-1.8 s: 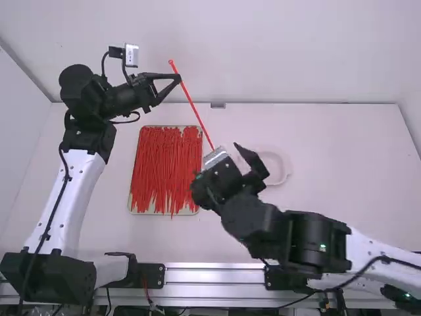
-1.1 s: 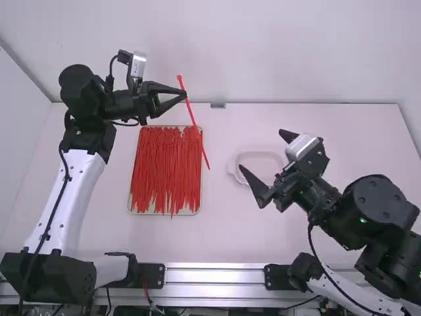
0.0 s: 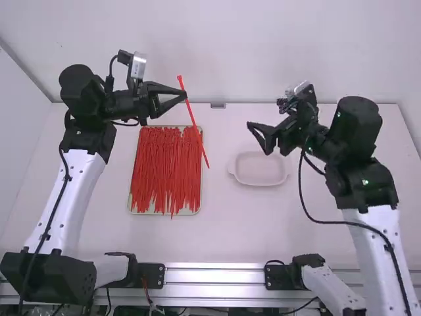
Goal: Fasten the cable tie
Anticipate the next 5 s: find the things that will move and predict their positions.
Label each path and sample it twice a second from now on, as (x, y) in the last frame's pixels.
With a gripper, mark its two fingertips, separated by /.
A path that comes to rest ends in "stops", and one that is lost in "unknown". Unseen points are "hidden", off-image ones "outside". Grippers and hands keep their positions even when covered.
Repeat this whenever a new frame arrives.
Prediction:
red cable tie: (193, 121) (198, 128) (210, 130) (216, 127) (216, 127) (218, 131) (222, 141) (222, 136) (222, 128) (220, 126) (219, 125)
robot's left gripper: (186, 94)/(186, 94) (189, 102)/(189, 102) (208, 109)/(208, 109) (213, 104)/(213, 104) (214, 106)/(214, 106) (213, 108)/(213, 108) (221, 116)/(221, 116) (221, 114)/(221, 114) (221, 112)/(221, 112) (222, 101)/(219, 117) (220, 91)/(218, 108)
robot's right gripper: (248, 124)/(277, 103) (244, 138)/(253, 112) (239, 156)/(238, 130) (223, 173)/(217, 142) (224, 169)/(218, 138) (233, 162)/(228, 131) (227, 159)/(220, 125) (221, 150)/(217, 124) (216, 134)/(216, 134) (217, 133)/(217, 133) (218, 126)/(218, 126)

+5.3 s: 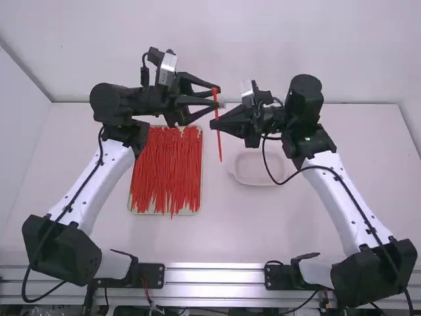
red cable tie: (218, 124) (217, 124) (216, 124) (206, 123) (198, 124) (193, 126) (195, 130) (196, 140) (200, 149) (203, 151) (207, 152)
robot's left gripper: (219, 89)/(217, 104) (219, 91)/(218, 97) (218, 91)/(218, 91) (201, 87)/(201, 87) (196, 84)/(196, 84) (191, 85)/(191, 85) (194, 91)/(194, 91) (196, 102)/(196, 102) (202, 112)/(202, 112) (203, 113)/(203, 113) (207, 113)/(207, 113)
robot's right gripper: (211, 125)/(211, 125) (209, 122)/(209, 122) (209, 130)/(209, 114) (213, 142)/(213, 109) (217, 150)/(216, 112) (222, 161)/(219, 126) (225, 168)/(222, 136) (225, 172)/(222, 142) (219, 181)/(216, 157) (213, 184)/(210, 165) (210, 181)/(209, 169)

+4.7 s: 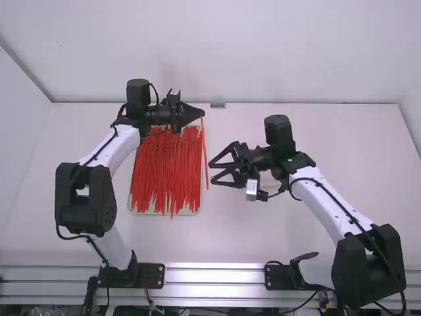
red cable tie: (205, 151) (209, 152) (210, 150) (210, 149) (210, 149) (211, 148) (211, 146) (212, 146) (211, 148) (211, 148) (210, 136)
robot's left gripper: (204, 113)/(204, 113) (209, 114)/(209, 114) (209, 114)/(209, 114) (209, 114)/(209, 114) (210, 113)/(210, 113) (210, 112)/(210, 112) (210, 112)/(210, 112) (210, 112)/(210, 112) (212, 114)/(212, 114) (212, 114)/(212, 114) (213, 105)/(213, 105)
robot's right gripper: (212, 182)/(210, 166) (209, 178)/(209, 170) (209, 174)/(209, 174) (207, 171)/(207, 169) (207, 169)/(207, 169) (207, 168)/(207, 168) (207, 171)/(207, 171) (209, 170)/(209, 170) (210, 171)/(210, 171) (207, 173)/(207, 173) (205, 162)/(205, 162)

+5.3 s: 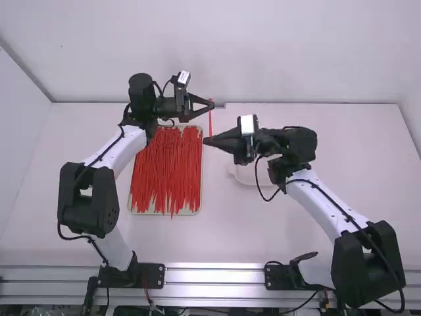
robot's left gripper: (213, 105)/(213, 105) (209, 99)/(209, 99) (210, 103)/(210, 103) (215, 119)/(215, 119) (206, 112)/(206, 112) (205, 110)/(205, 110) (208, 113)/(208, 113) stops
robot's right gripper: (204, 144)/(204, 144) (205, 128)/(205, 128) (203, 130)/(203, 130) (197, 137)/(197, 137) (198, 137)/(198, 137) (197, 134)/(197, 134) (196, 130)/(196, 130) stops

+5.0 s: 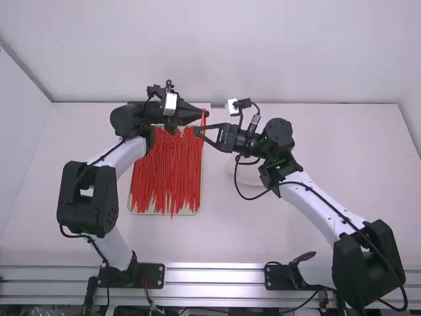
red cable tie: (203, 129) (203, 129) (203, 129) (203, 129) (203, 129) (204, 129) (205, 129) (207, 128) (210, 127) (214, 129) (217, 129)
robot's left gripper: (209, 114)/(209, 114) (209, 114)/(209, 114) (209, 114)/(209, 114) (210, 114)/(210, 114) (210, 114)/(210, 114) (210, 114)/(210, 114) (210, 114)/(210, 114) (214, 117)/(214, 117) (216, 119)/(216, 119) (219, 121)/(219, 121) (222, 123)/(222, 123)
robot's right gripper: (195, 130)/(195, 130) (197, 129)/(197, 129) (197, 129)/(197, 129) (197, 129)/(197, 129) (196, 129)/(196, 129) (197, 129)/(197, 129) (199, 127)/(199, 127) (201, 122)/(201, 122) (205, 122)/(205, 122) (210, 122)/(210, 122) (212, 122)/(212, 122)

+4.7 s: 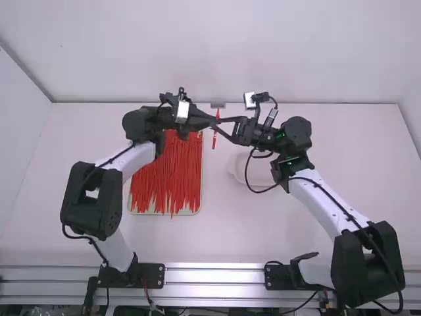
red cable tie: (216, 129) (218, 130) (221, 131) (222, 131) (217, 129) (216, 132) (218, 132) (216, 133) (214, 135) (212, 140) (212, 142)
robot's left gripper: (221, 122)/(221, 122) (223, 123)/(223, 123) (226, 123)/(226, 123) (228, 124)/(228, 124) (220, 118)/(220, 118) (220, 125)/(220, 125) (222, 127)/(222, 127) (222, 127)/(222, 127) (219, 129)/(219, 129) (217, 134)/(217, 134) (217, 134)/(217, 134)
robot's right gripper: (211, 122)/(211, 122) (214, 122)/(214, 122) (217, 122)/(217, 122) (218, 126)/(218, 126) (213, 127)/(213, 127) (213, 128)/(213, 128) (214, 130)/(214, 130) (215, 129)/(215, 129) (217, 130)/(217, 130) (226, 123)/(225, 123) (216, 125)/(215, 124)

